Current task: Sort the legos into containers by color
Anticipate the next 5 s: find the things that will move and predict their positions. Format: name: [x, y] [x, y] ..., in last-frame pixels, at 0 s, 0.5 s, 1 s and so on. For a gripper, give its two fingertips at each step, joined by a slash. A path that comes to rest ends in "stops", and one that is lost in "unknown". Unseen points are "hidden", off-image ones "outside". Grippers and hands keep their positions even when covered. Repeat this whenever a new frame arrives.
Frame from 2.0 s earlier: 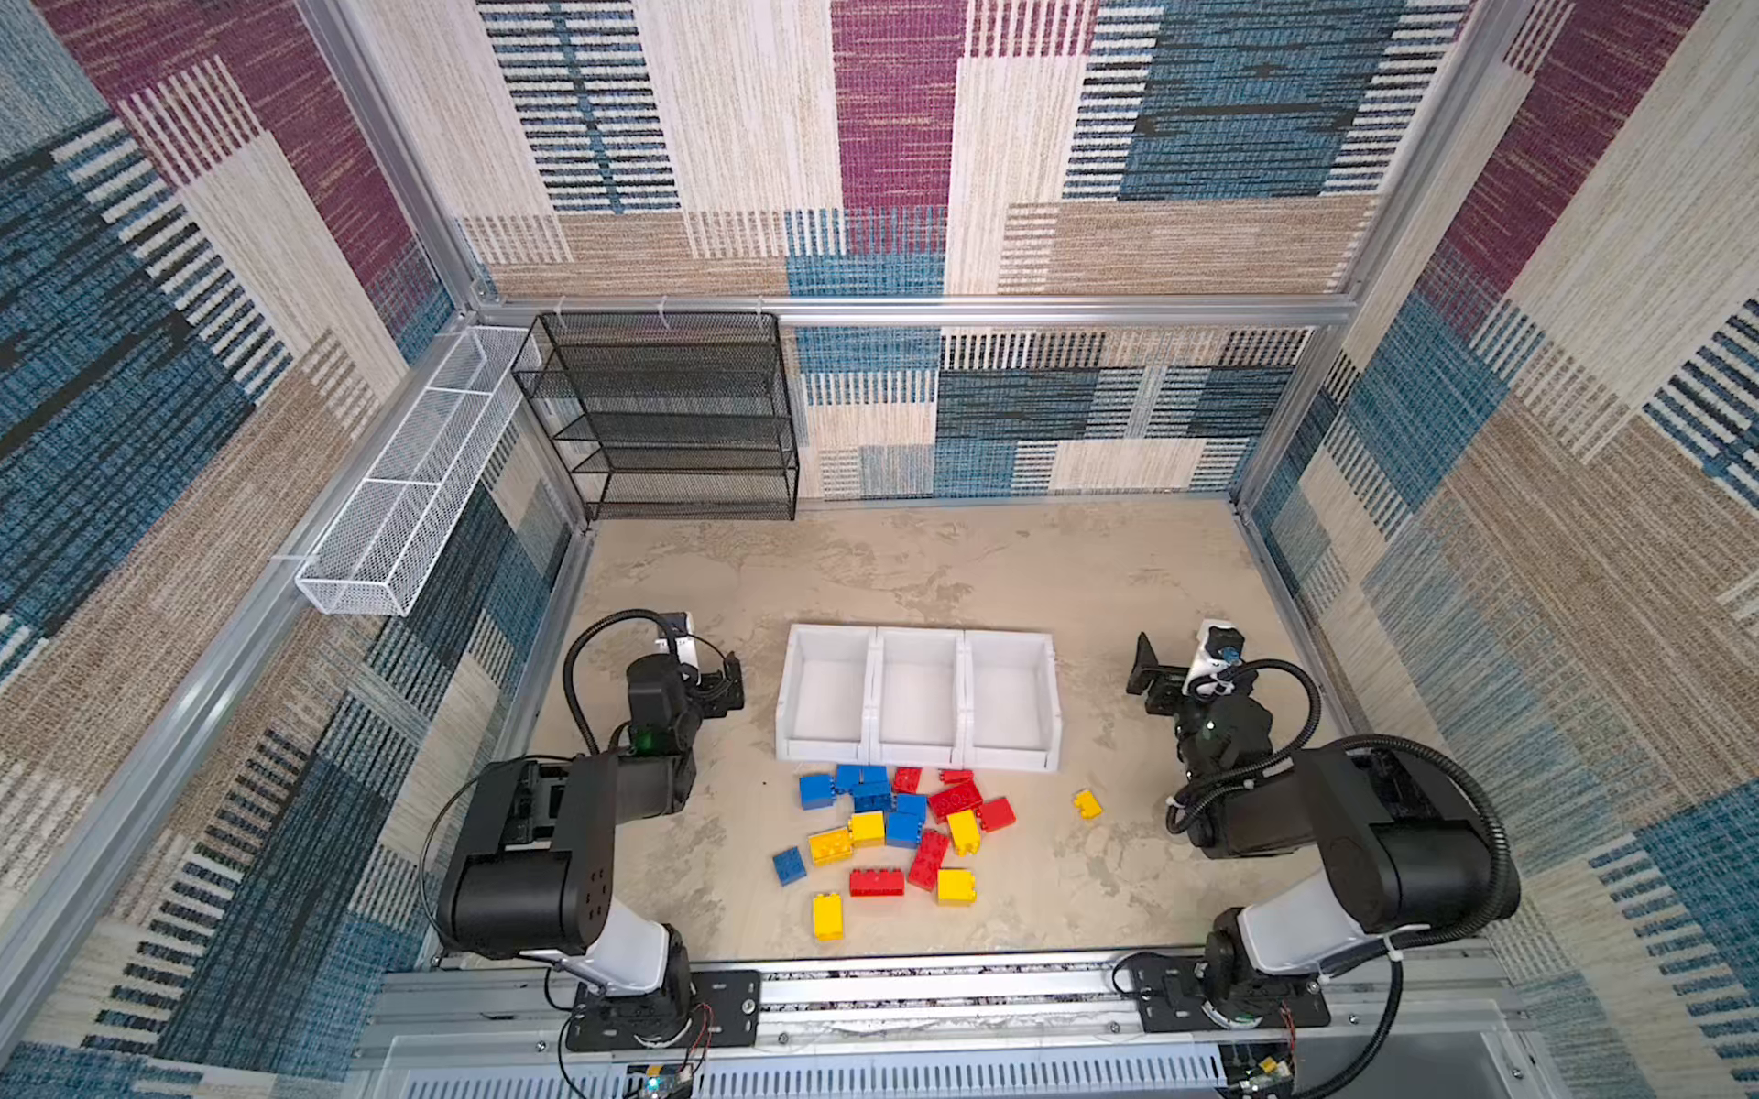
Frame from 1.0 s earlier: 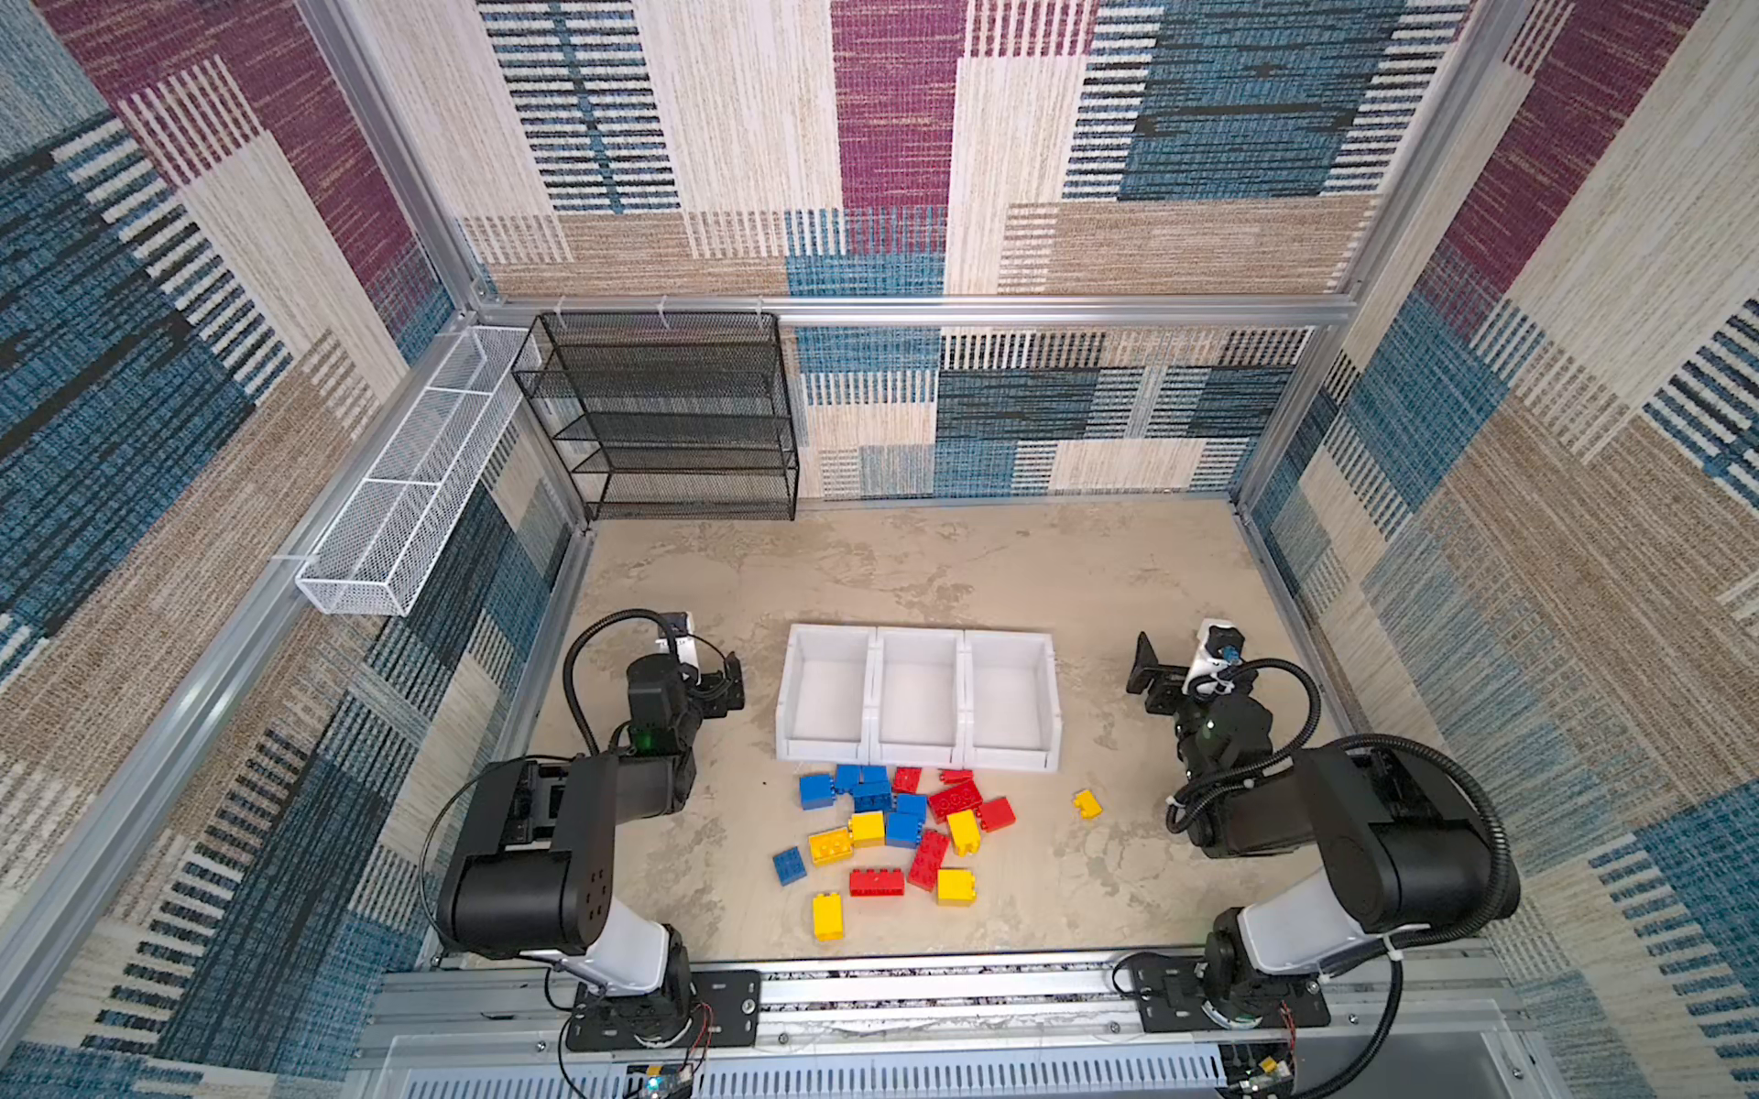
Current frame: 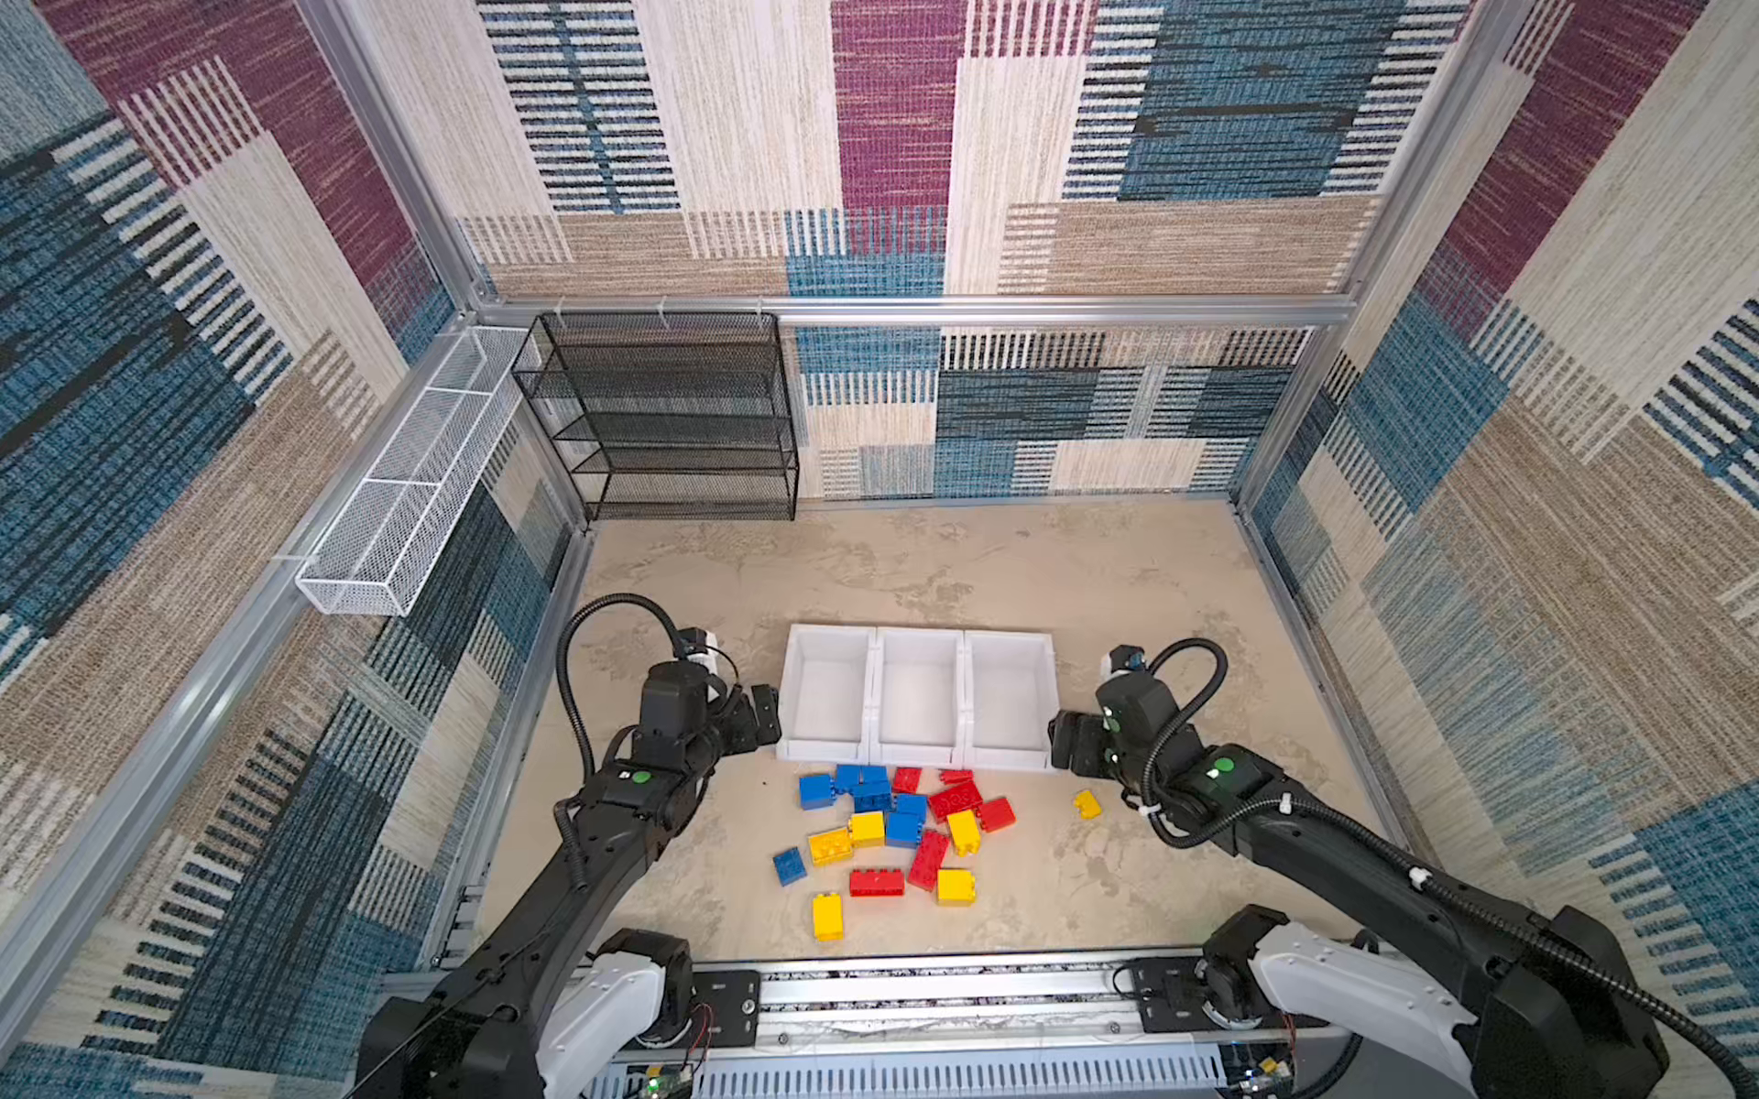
small yellow lego: [1086, 802] hidden hidden hidden hidden hidden hidden [984, 712] stops
robot's left gripper: [707, 703]/[773, 691] [712, 726]/[774, 708] [713, 730]/[774, 712] [711, 730]/[772, 710] [710, 728]/[770, 708] [723, 740]/[782, 723] [747, 773]/[805, 765] [769, 781]/[826, 777] [796, 779]/[845, 779] [807, 783]/[835, 785] [802, 724]/[831, 724]
robot's right gripper: [1052, 724]/[1112, 731] [1056, 796]/[1106, 802] [1068, 804]/[1095, 806] [1072, 802]/[1091, 804] [1051, 714]/[1070, 716] [978, 689]/[1011, 687] [990, 673]/[1031, 672] [1002, 684]/[1046, 686] stops

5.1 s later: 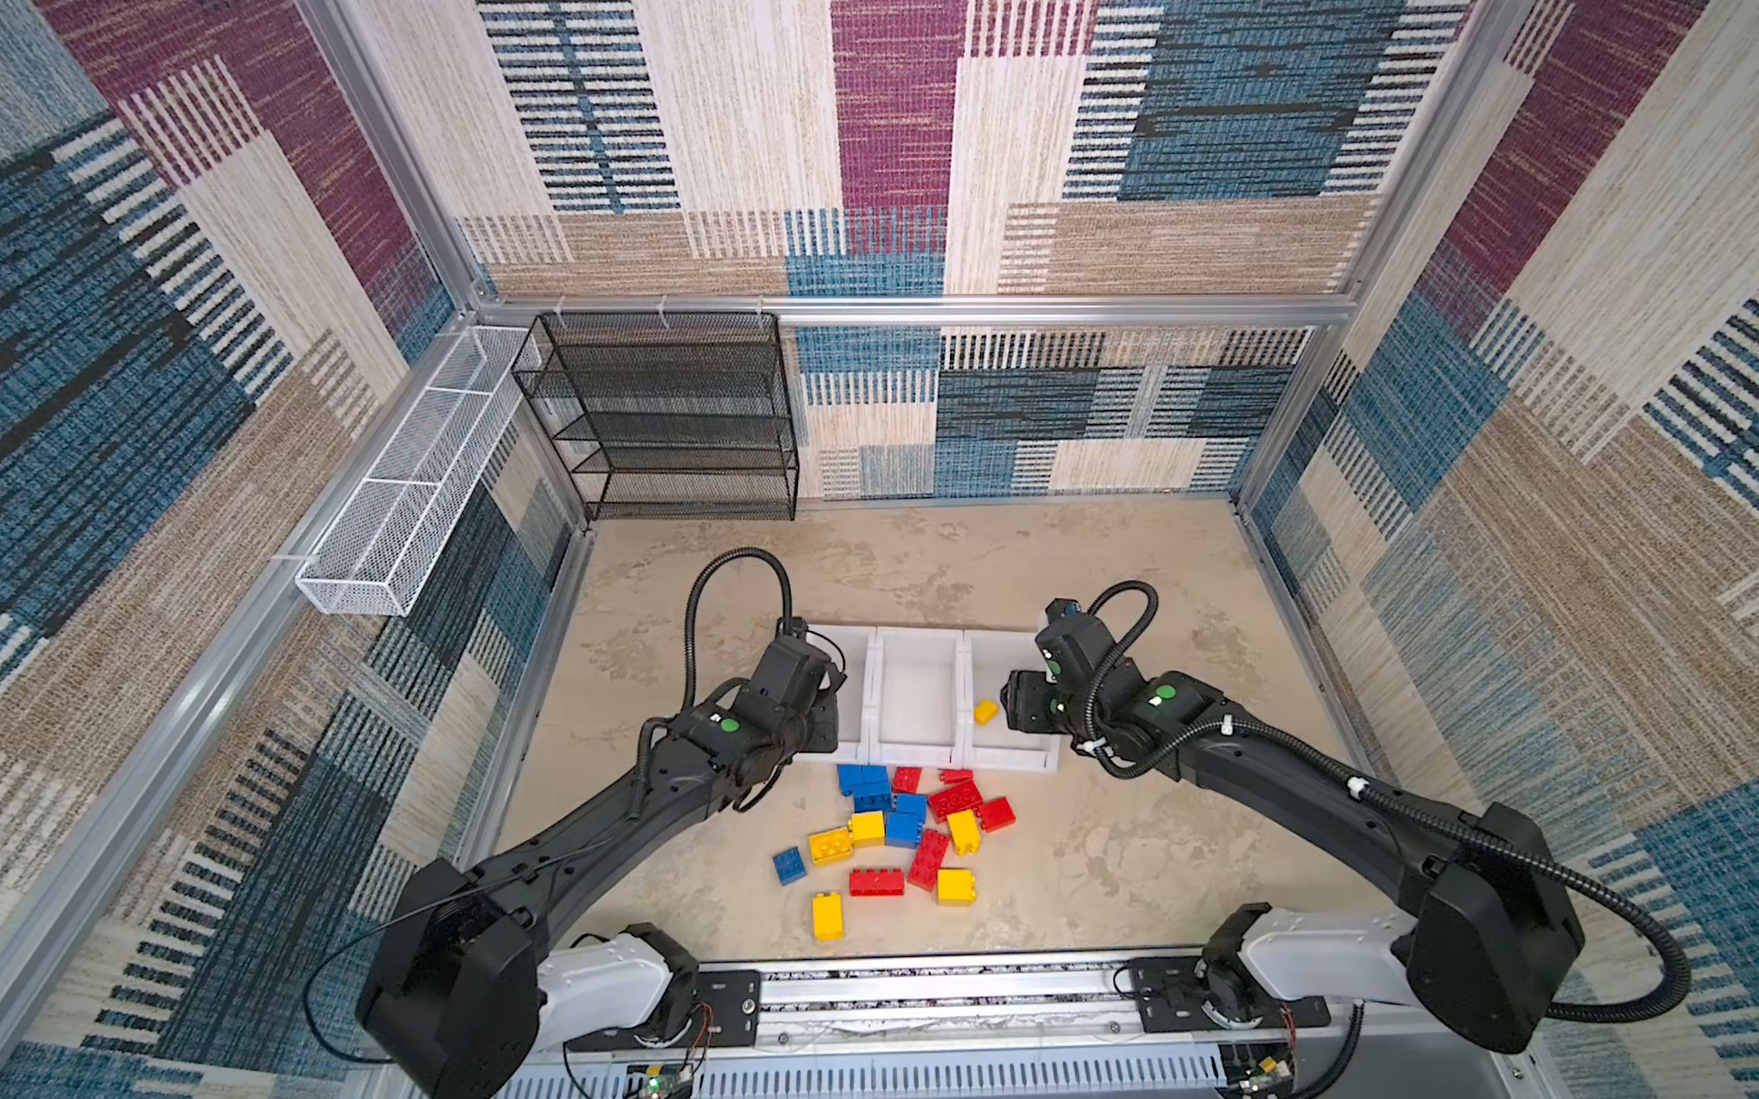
robot's left gripper: [801, 710]/[831, 710] [812, 697]/[852, 698] [784, 718]/[829, 716] [749, 773]/[794, 764] [747, 781]/[792, 770] [745, 787]/[790, 775] [744, 790]/[789, 779] [744, 791]/[789, 779] [747, 793]/[791, 780] [746, 795]/[790, 782] [749, 807]/[793, 795]
robot's right gripper: [1002, 696]/[1046, 698] [1011, 703]/[1055, 706] [1004, 707]/[1047, 708] [960, 766]/[1001, 757] [939, 814]/[989, 794] [933, 814]/[983, 792] [933, 815]/[980, 794] [927, 815]/[974, 793] [933, 800]/[975, 782] [905, 715]/[947, 698] [891, 714]/[940, 693]

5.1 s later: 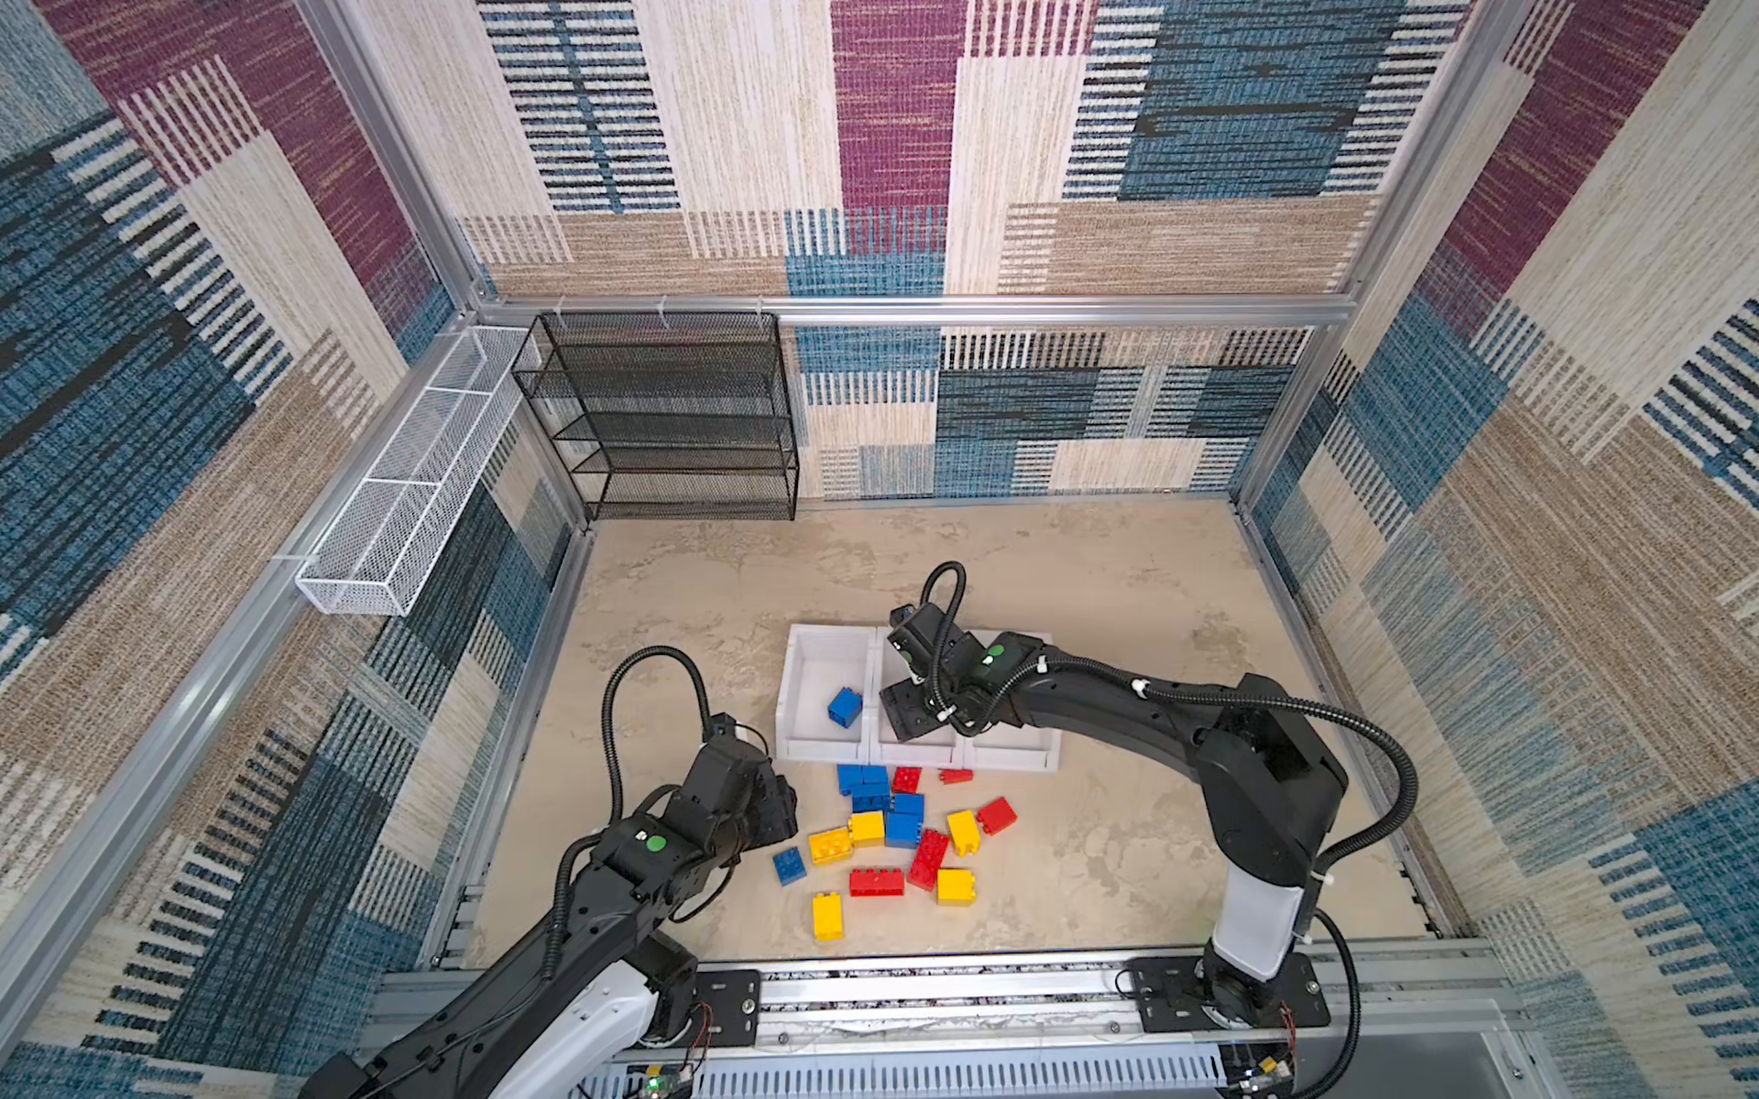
narrow blue lego: [871, 802] [871, 802] hidden hidden hidden hidden hidden hidden hidden [816, 731] [816, 731]
robot's left gripper: [750, 808]/[794, 796] [793, 794]/[836, 788] [843, 784]/[888, 787] [849, 788]/[895, 795] [849, 795]/[886, 801] [842, 777]/[877, 781] [794, 702]/[829, 700] [807, 711]/[841, 710] [792, 715]/[836, 714] [752, 763]/[799, 755] [732, 787]/[779, 775]
robot's right gripper: [890, 714]/[939, 693] [904, 689]/[958, 671] [938, 705]/[996, 691] [946, 712]/[1004, 698] [947, 716]/[1005, 701] [948, 715]/[1006, 701] [951, 712]/[1009, 698] [958, 713]/[1017, 700] [957, 714]/[1017, 701] [940, 744]/[993, 729] [910, 786]/[952, 771]

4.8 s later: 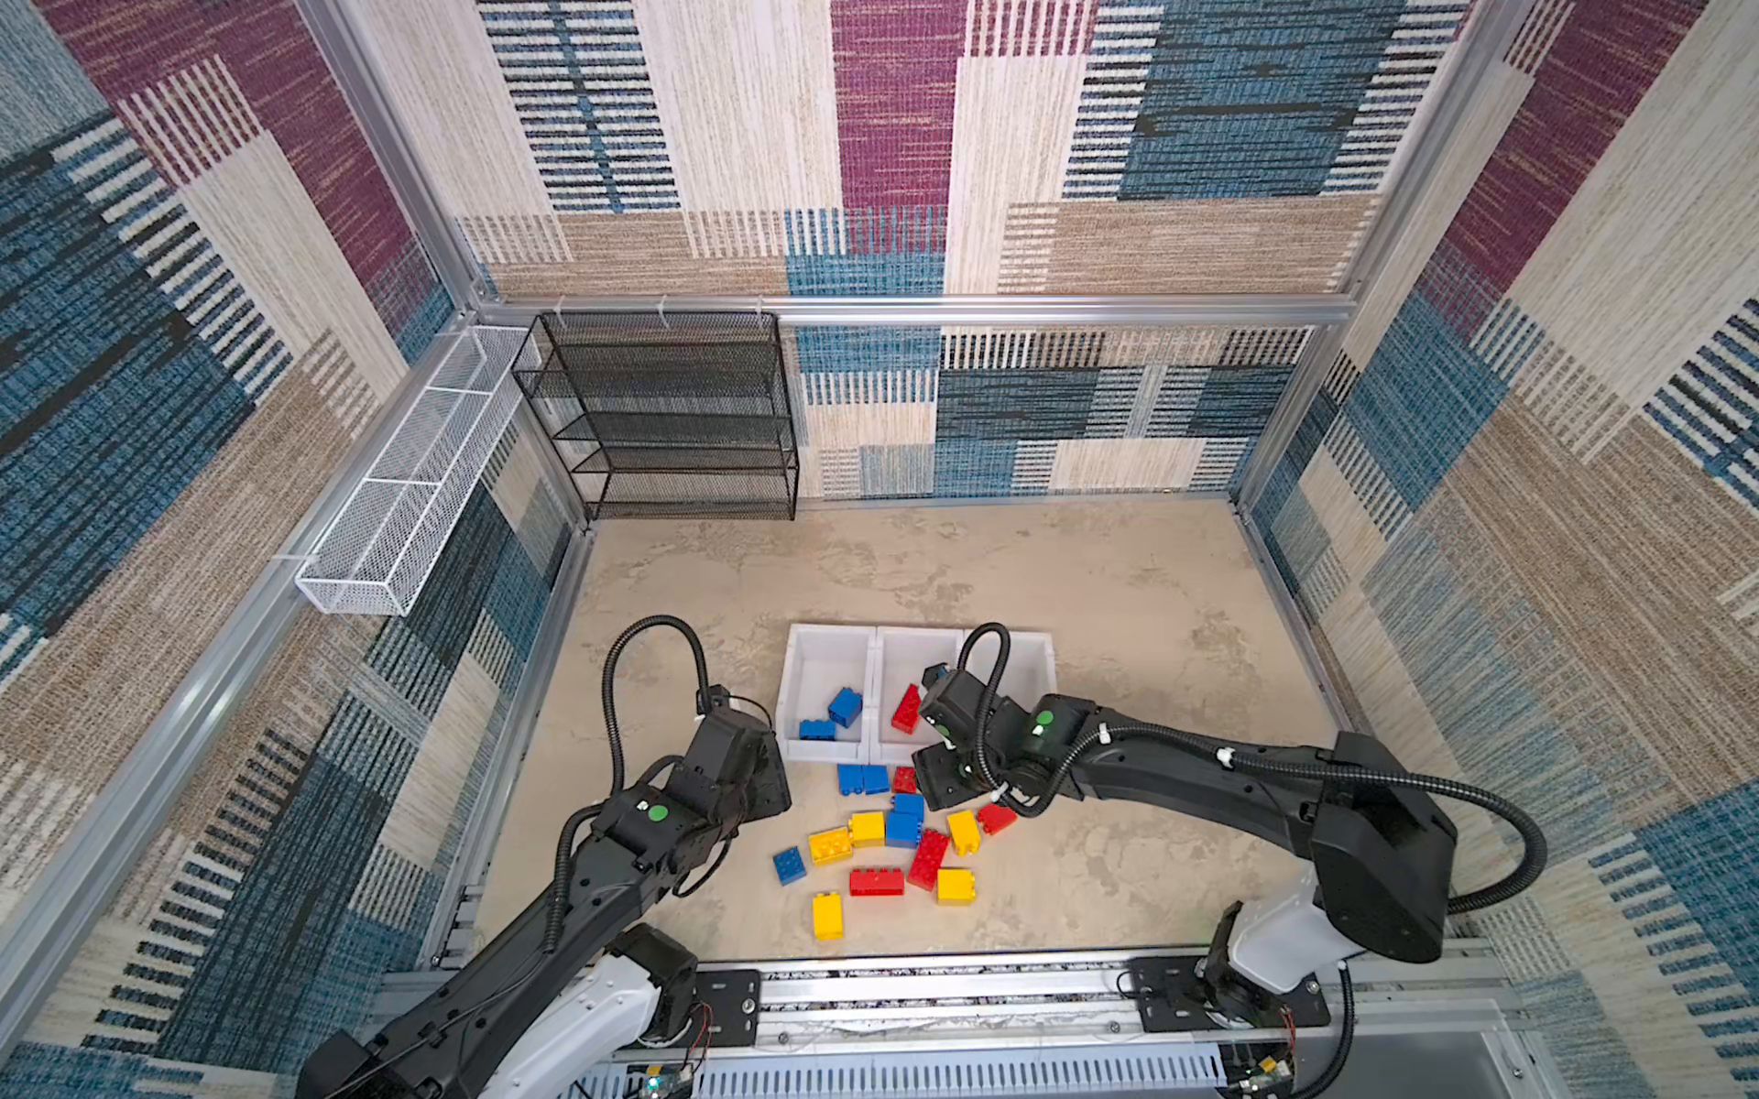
short red lego: [904, 780] [904, 780] hidden hidden hidden hidden hidden hidden [923, 725] stops
robot's left gripper: [735, 781]/[782, 769] [730, 793]/[777, 781] [731, 799]/[778, 787] [730, 805]/[776, 793] [730, 808]/[777, 796] [730, 809]/[777, 796] [737, 814]/[782, 802] [745, 816]/[790, 805] [784, 821]/[827, 816] [804, 823]/[845, 822] [799, 830]/[843, 830]
robot's right gripper: [917, 781]/[963, 764] [905, 785]/[942, 774] [896, 781]/[933, 772] [898, 780]/[935, 772] [911, 782]/[935, 776] [912, 787]/[934, 781] [907, 712]/[928, 708] [900, 707]/[948, 694] [933, 700]/[985, 692] [942, 712]/[995, 705] [944, 719]/[996, 712]

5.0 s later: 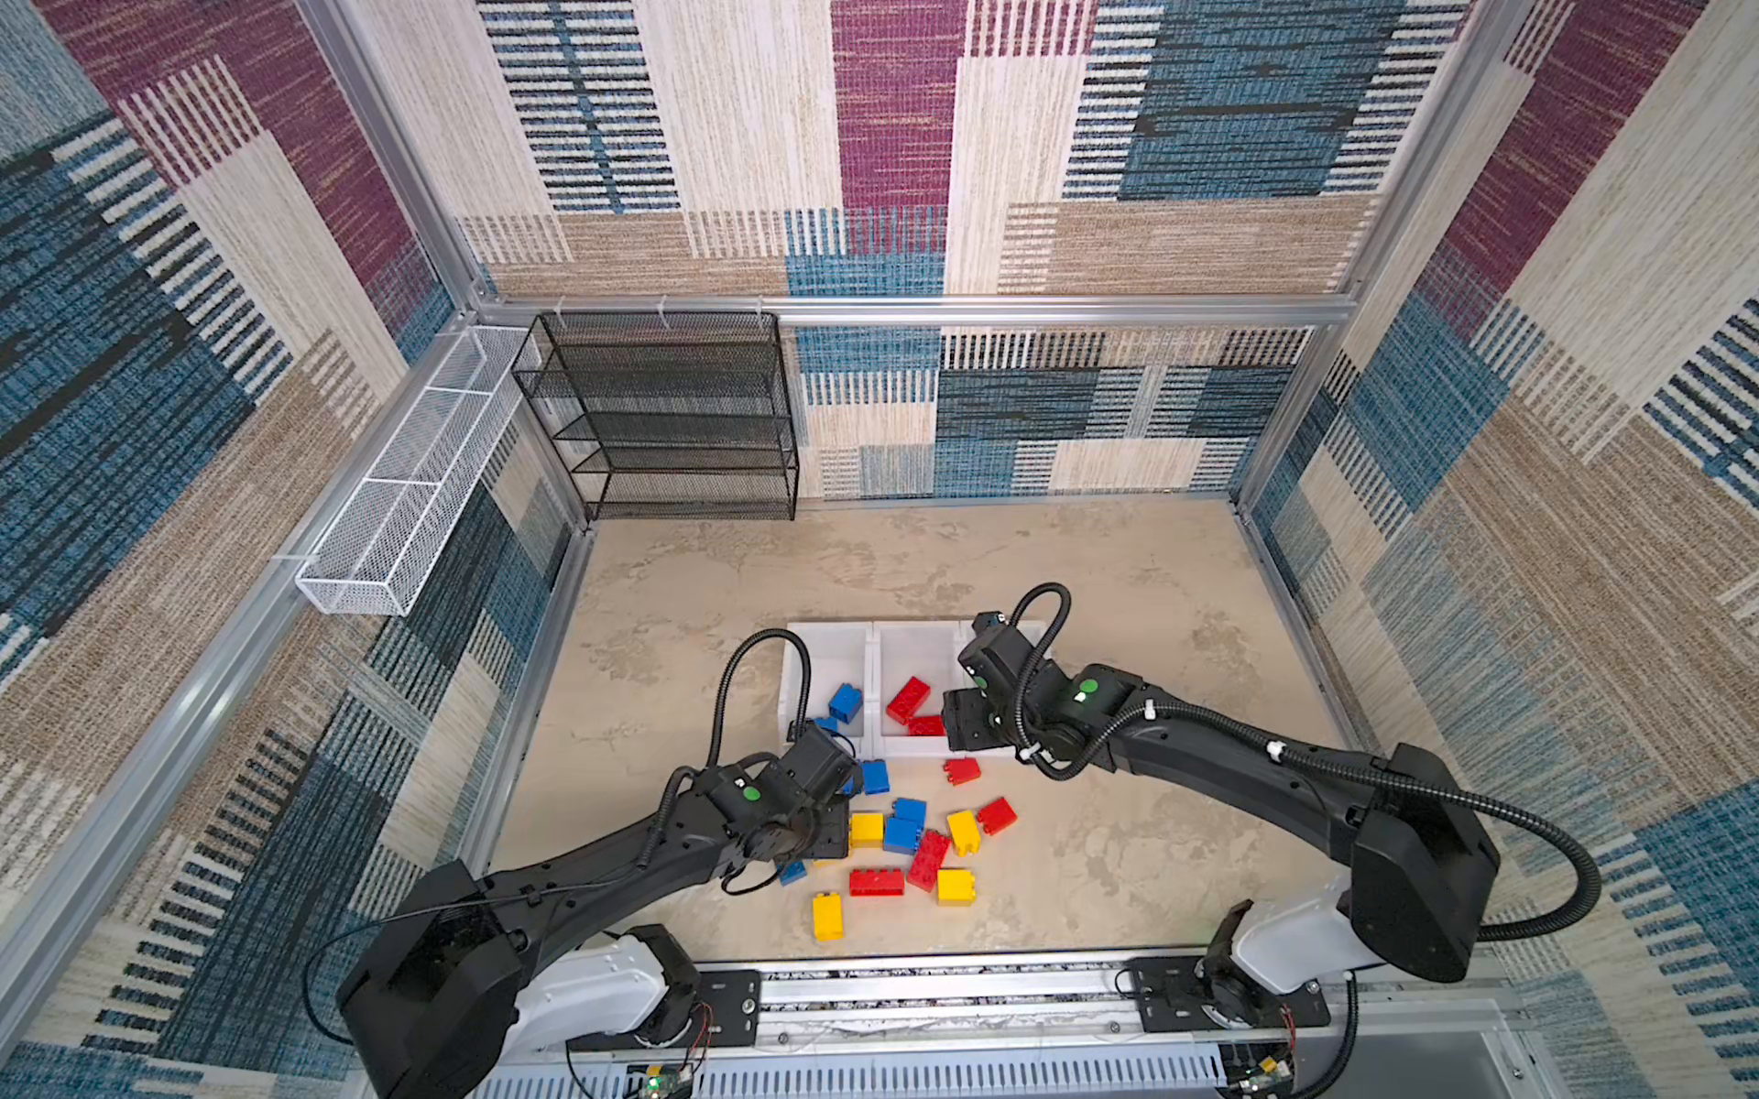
robot's left gripper: [799, 830]/[843, 830] [812, 834]/[857, 836] [812, 837]/[857, 840] [813, 845]/[854, 847] [817, 839]/[852, 840] [868, 739]/[903, 745] [997, 663]/[1028, 674] [998, 674]/[1037, 688] [922, 671]/[964, 682] [781, 754]/[829, 752] [752, 788]/[800, 779]
robot's right gripper: [944, 719]/[996, 712] [947, 723]/[999, 718] [946, 726]/[998, 720] [944, 728]/[996, 722] [947, 727]/[999, 721] [1017, 663]/[1070, 669] [1078, 669]/[1133, 682] [1083, 678]/[1139, 692] [1071, 688]/[1128, 699] [1014, 741]/[1064, 741] [955, 816]/[998, 803]

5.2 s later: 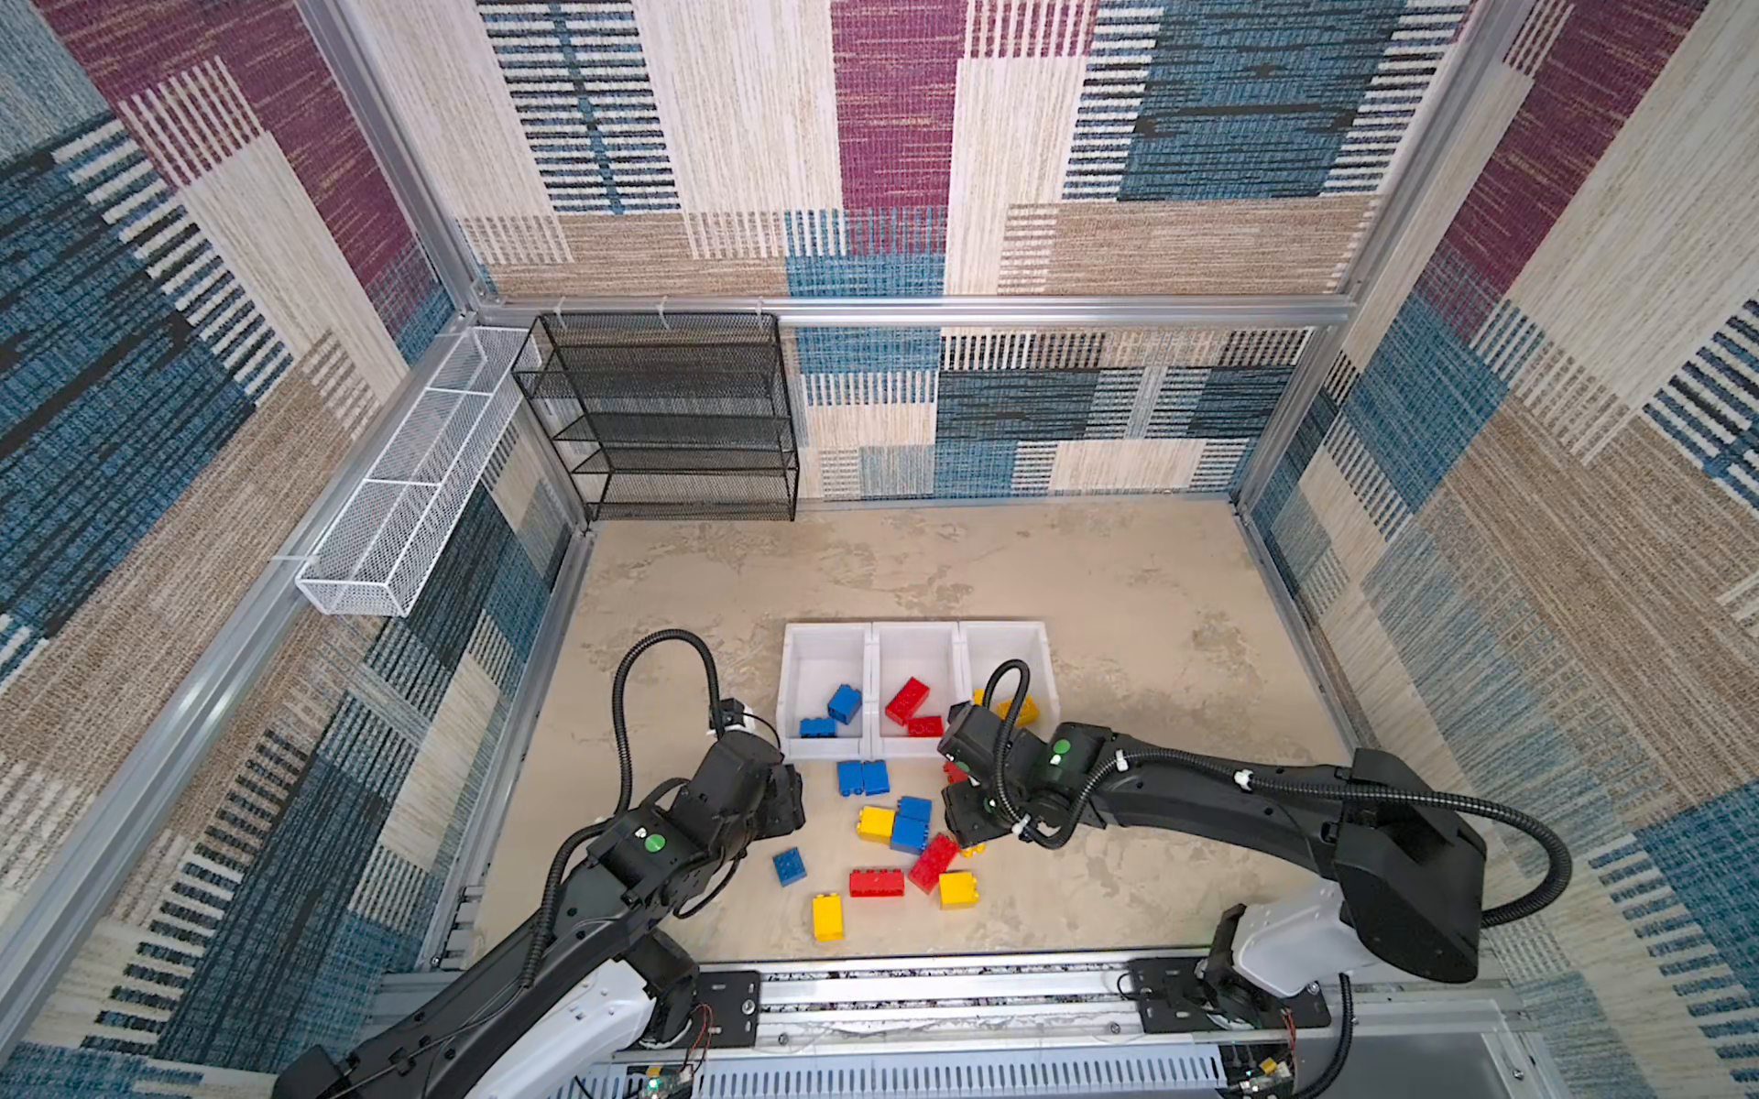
yellow lego: [967, 830] hidden hidden hidden hidden hidden hidden [1017, 668] stops
robot's left gripper: [751, 790]/[799, 780] [751, 790]/[799, 781] [751, 791]/[799, 781] [755, 794]/[803, 785] [756, 799]/[804, 789] [770, 810]/[817, 804] [816, 823]/[860, 836] [869, 845]/[903, 873] [881, 856]/[912, 884] [871, 863]/[902, 891] [872, 864]/[894, 884]
robot's right gripper: [949, 822]/[988, 810] [954, 831]/[979, 821] [958, 782]/[980, 775] [999, 677]/[1021, 674] [990, 671]/[1031, 666] [997, 672]/[1046, 668] [1007, 687]/[1059, 686] [1008, 686]/[1060, 686] [1012, 694]/[1065, 694] stops

